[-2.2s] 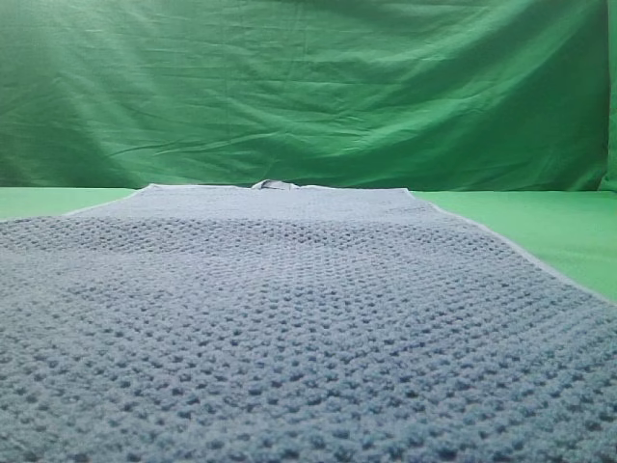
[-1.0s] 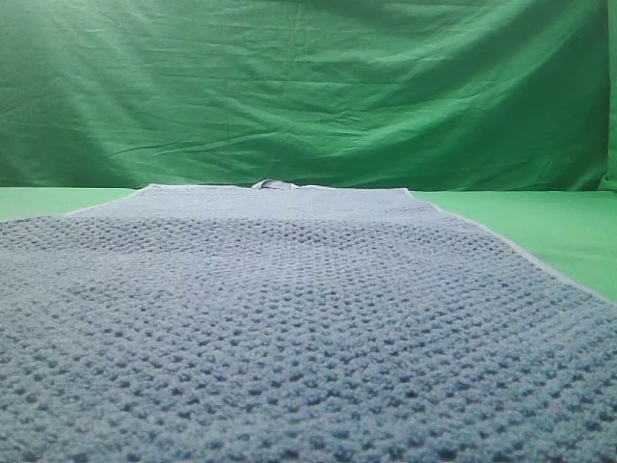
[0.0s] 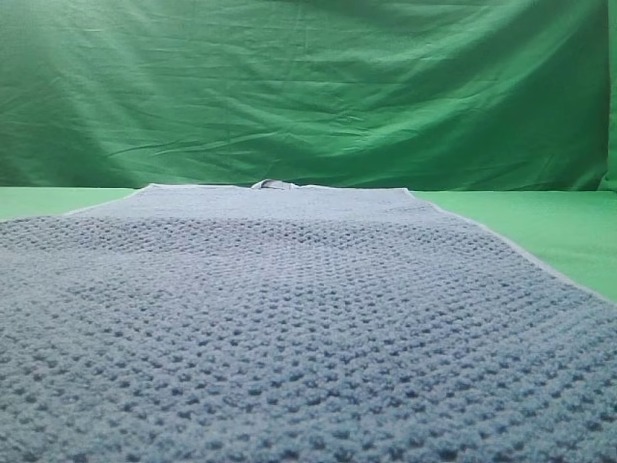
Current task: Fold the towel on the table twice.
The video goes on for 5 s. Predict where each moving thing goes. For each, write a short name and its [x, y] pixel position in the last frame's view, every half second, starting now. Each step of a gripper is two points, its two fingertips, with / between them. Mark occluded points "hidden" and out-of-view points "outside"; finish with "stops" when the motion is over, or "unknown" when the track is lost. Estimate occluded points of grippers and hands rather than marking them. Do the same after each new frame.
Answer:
blue knitted towel: [299, 326] [299, 326] [299, 326] [299, 326] [299, 326] [299, 326] [299, 326] [299, 326] [299, 326] [298, 324] [295, 270]
left gripper: outside outside outside outside outside outside [19, 200]/[46, 197] [10, 211]/[67, 207] [7, 219]/[78, 215] [34, 214]/[63, 212] [58, 130]/[71, 130]
right gripper: outside outside outside outside outside [478, 145]/[490, 147] [450, 198]/[478, 201] [429, 210]/[492, 216] [421, 221]/[497, 227] [445, 216]/[473, 218] [443, 114]/[454, 116]

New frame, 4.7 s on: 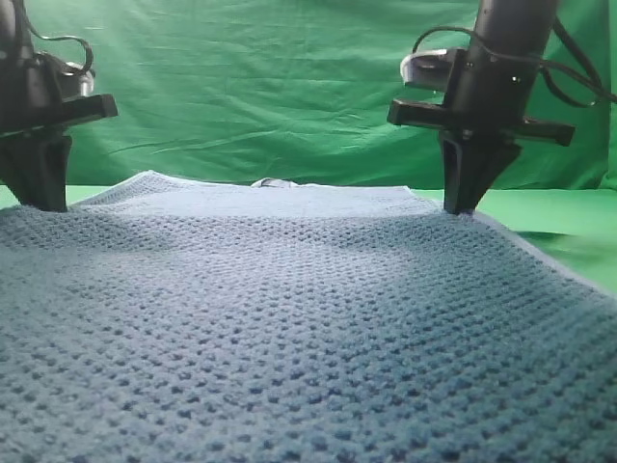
blue knitted towel: [298, 323] [294, 239] [283, 129] [294, 85] [287, 94] [290, 101] [291, 100] [293, 99] [302, 103] [307, 111] [308, 132]
left gripper: [44, 211]/[58, 210] [66, 89]/[78, 90] outside outside outside outside outside outside outside outside outside
right gripper: [452, 212]/[465, 214] [438, 65]/[448, 67] outside outside outside outside outside outside outside outside outside

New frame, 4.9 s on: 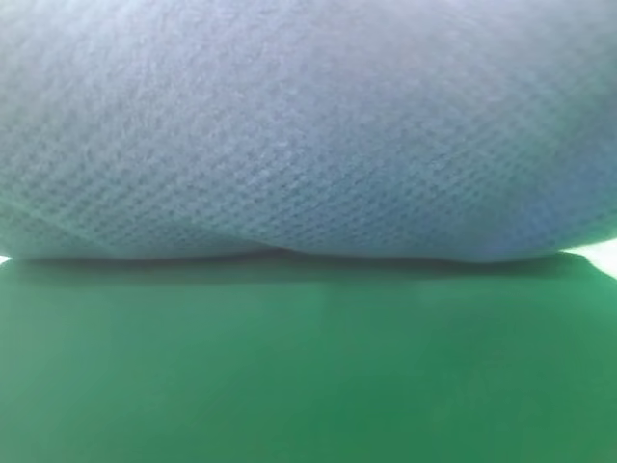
blue knitted towel: [307, 123] [311, 160] [316, 195] [304, 213] [300, 221] stops
left gripper: outside [32, 100]/[42, 96] [79, 129]/[90, 126] [87, 166]/[98, 164] [55, 181]/[125, 176] outside outside outside outside outside outside
right gripper: outside [539, 48]/[550, 55] [499, 85]/[510, 90] [472, 148]/[484, 151] [442, 151]/[511, 151] outside outside outside outside outside outside

